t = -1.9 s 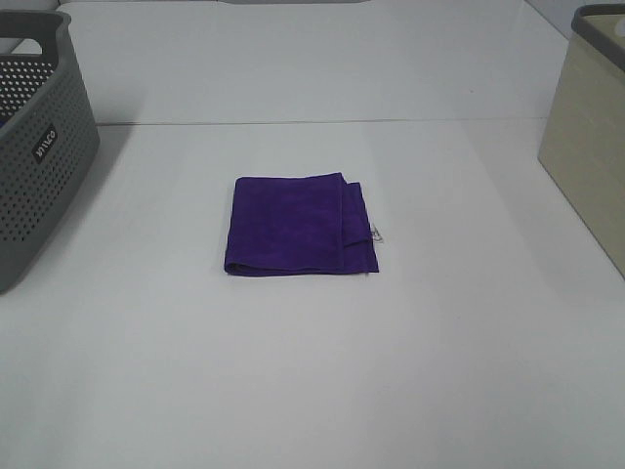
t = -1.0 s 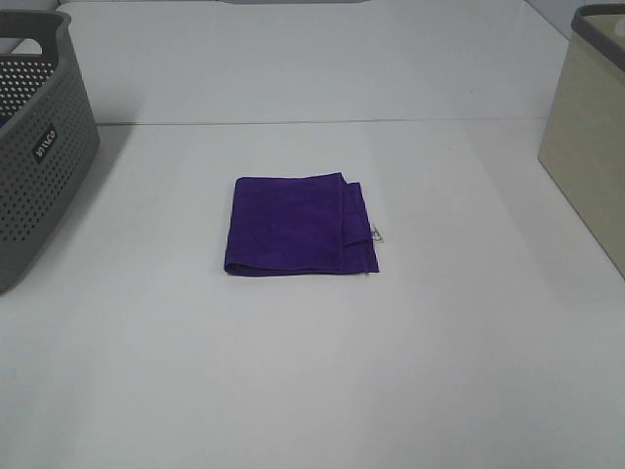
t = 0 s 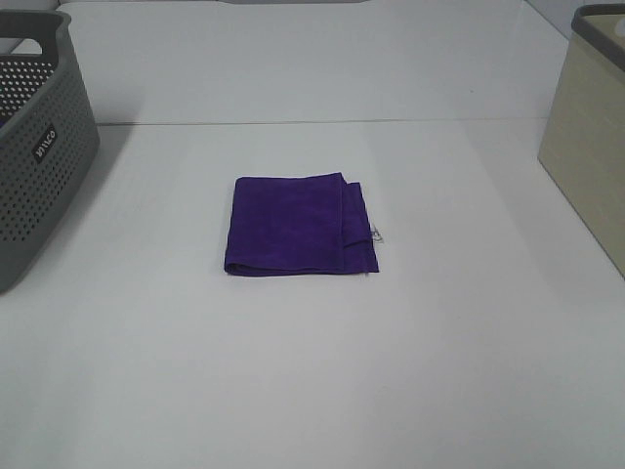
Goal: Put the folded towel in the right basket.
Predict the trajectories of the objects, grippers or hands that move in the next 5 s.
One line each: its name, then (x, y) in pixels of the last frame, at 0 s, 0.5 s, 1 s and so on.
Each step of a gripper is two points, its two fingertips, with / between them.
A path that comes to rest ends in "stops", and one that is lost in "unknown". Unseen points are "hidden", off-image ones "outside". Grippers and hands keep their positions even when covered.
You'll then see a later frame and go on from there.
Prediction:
black robot gripper: outside outside outside outside outside outside (600, 67)/(619, 113) (544, 67)/(595, 115) (488, 75)/(566, 122) (425, 131)/(496, 167) (362, 188)/(425, 211)

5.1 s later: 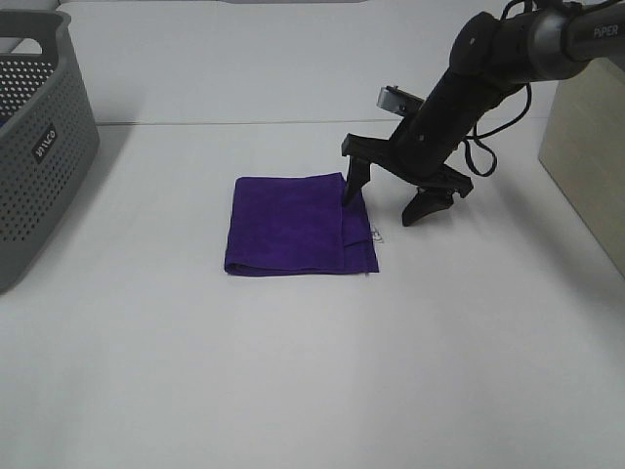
folded purple towel: (299, 226) (284, 226) (270, 226) (239, 224) (264, 220) (300, 183) (467, 46) hidden hidden hidden hidden
black robot gripper: (346, 203)/(406, 223) (311, 206)/(369, 222) (277, 208)/(332, 221) (276, 222)/(292, 219) (278, 188)/(293, 185) (299, 125)/(313, 122) outside outside outside outside outside

